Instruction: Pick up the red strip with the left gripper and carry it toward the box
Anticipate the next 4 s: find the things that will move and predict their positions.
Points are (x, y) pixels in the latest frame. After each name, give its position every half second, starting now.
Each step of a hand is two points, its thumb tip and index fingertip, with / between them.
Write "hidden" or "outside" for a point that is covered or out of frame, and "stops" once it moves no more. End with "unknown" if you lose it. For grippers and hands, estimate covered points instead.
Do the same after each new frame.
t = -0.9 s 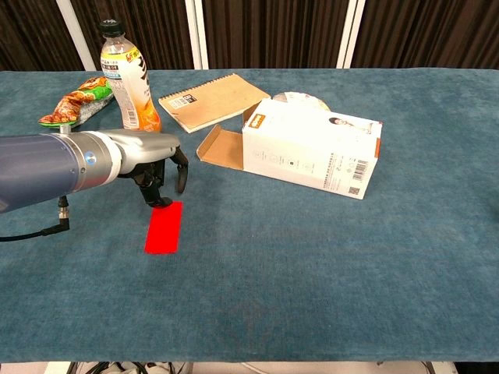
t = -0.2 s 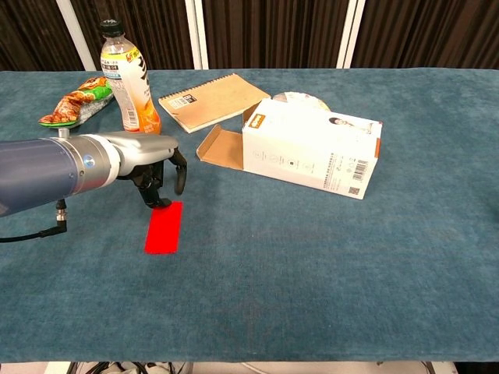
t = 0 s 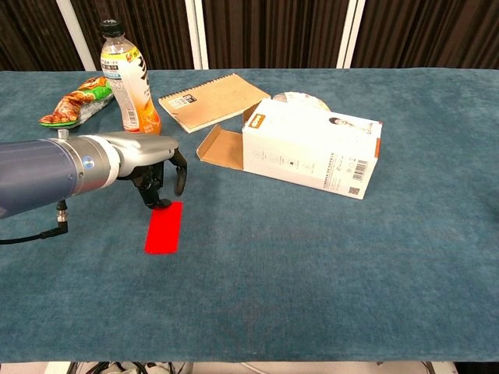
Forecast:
red strip: (164, 228) (164, 228) (164, 228) (164, 228) (164, 228) (164, 226) (176, 204) (205, 128) (225, 79)
robot hand: (169, 203)/(178, 194) (167, 207)/(176, 198) (167, 210)/(174, 201) (169, 210)/(172, 202) (173, 208)/(174, 202) (174, 202)/(175, 198) (182, 176)/(185, 171) (196, 98)/(200, 93) (218, 47)/(222, 41)

